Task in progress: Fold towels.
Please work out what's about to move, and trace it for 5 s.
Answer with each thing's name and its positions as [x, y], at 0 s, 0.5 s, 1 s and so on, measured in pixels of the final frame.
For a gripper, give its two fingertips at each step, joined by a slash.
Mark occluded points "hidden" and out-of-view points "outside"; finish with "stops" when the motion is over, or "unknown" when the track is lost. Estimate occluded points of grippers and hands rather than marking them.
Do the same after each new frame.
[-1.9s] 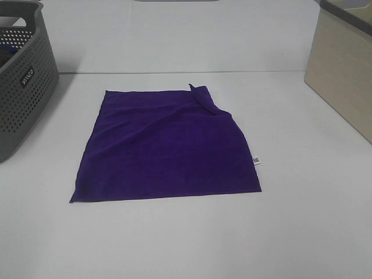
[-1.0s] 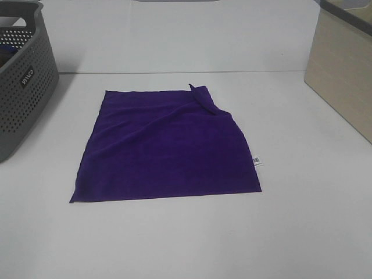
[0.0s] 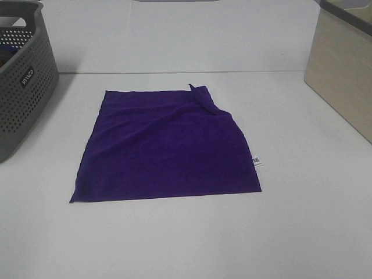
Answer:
left gripper: outside outside outside [26, 150]/[8, 151] [66, 168]/[30, 169] [99, 183]/[49, 183] [100, 185]/[51, 186] [99, 179]/[52, 187] [100, 174]/[54, 185] [106, 172]/[61, 184] [137, 169]/[97, 175]
right gripper: outside outside outside [302, 124]/[351, 133] [280, 149]/[324, 157] [261, 169]/[302, 177] [254, 166]/[297, 176] [252, 167]/[294, 175] [251, 164]/[293, 173] [238, 159]/[278, 170] [219, 162]/[251, 167]

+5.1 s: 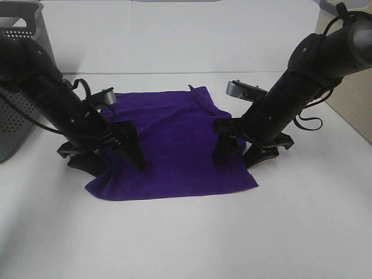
purple towel: [171, 147] [175, 144] [172, 139] [167, 114] [166, 109] [166, 109] [166, 109] [166, 109] [166, 109] [175, 109] [170, 104]
left gripper: [143, 169]/[103, 174] [142, 179]/[130, 180] [124, 166]/[118, 166] [124, 116]/[119, 116] [127, 103]/[122, 103] [130, 100]/[125, 100] [121, 95]/[92, 94] [120, 99]/[87, 101] [122, 105]/[95, 113] [131, 115]/[121, 119] [130, 87]/[125, 89]
right gripper: [216, 163]/[246, 166] [224, 170]/[233, 170] [229, 158]/[233, 158] [220, 100]/[224, 99] [215, 91]/[220, 90] [213, 96]/[217, 96] [218, 94]/[243, 86] [223, 90]/[256, 79] [228, 86]/[263, 74] [232, 87]/[267, 76] [235, 83]/[270, 72]

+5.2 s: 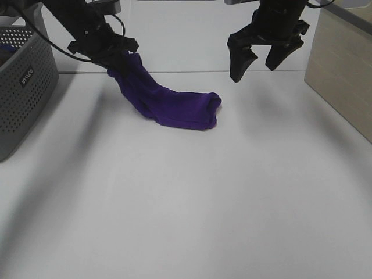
purple towel: [166, 102] [180, 106] [192, 108] [195, 109] stops
left gripper: [127, 72]/[123, 73] [171, 87]/[167, 88] [215, 93]/[198, 92] [214, 88]/[203, 88] [227, 99]/[208, 98] [255, 103]/[227, 103] [262, 96]/[233, 97] outside outside outside outside
right gripper: [235, 81]/[271, 69] [240, 51]/[278, 39] [245, 27]/[285, 16] [245, 13]/[287, 3] [242, 7]/[285, 0] [241, 6]/[284, 0] outside outside outside outside outside

